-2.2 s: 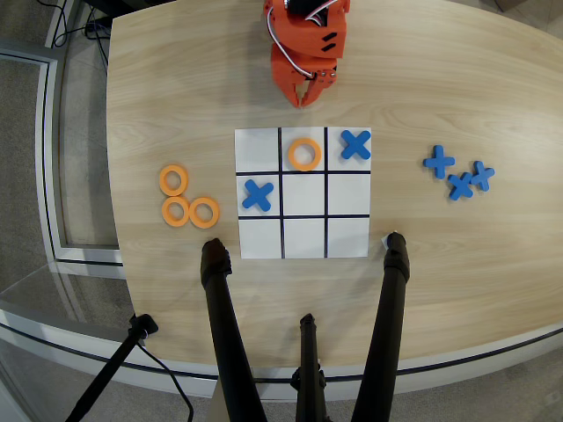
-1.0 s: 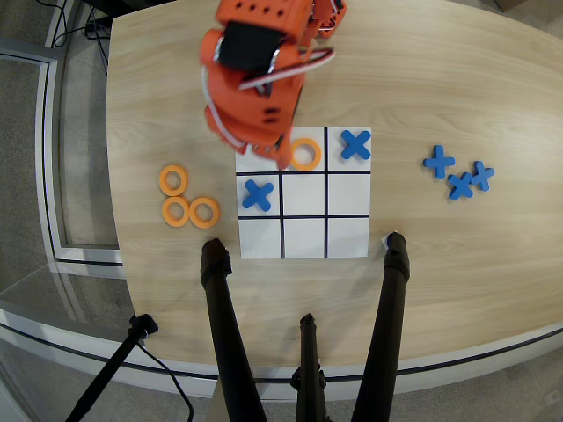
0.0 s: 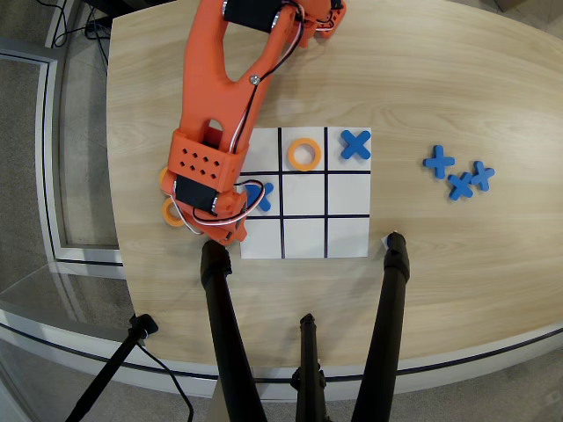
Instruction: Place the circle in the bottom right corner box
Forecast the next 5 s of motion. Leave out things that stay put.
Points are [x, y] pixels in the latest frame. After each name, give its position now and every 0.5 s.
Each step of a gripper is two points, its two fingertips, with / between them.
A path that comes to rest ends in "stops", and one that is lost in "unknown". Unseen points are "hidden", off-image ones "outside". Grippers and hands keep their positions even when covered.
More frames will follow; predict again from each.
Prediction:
gripper: [224, 227]/[206, 214] [218, 223]/[200, 209] [218, 218]/[201, 205] [219, 217]/[203, 203] [218, 202]/[202, 188] [224, 176]/[209, 162] [211, 144]/[199, 129] [209, 127]/[208, 125] [214, 132]/[212, 129] [288, 160]/[285, 158] [274, 163]/[272, 162]

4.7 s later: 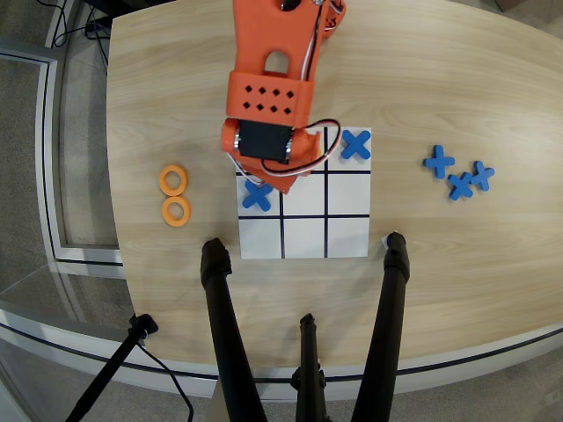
gripper: [282, 168]/[279, 166] [273, 157]/[271, 155] [274, 158]/[271, 157] [274, 159]/[272, 158] [273, 162]/[266, 157] [270, 171]/[258, 166] [309, 112]/[298, 111] [306, 103]/[306, 103] [257, 90]/[256, 89] [216, 33]/[216, 32] [216, 31]/[216, 31]

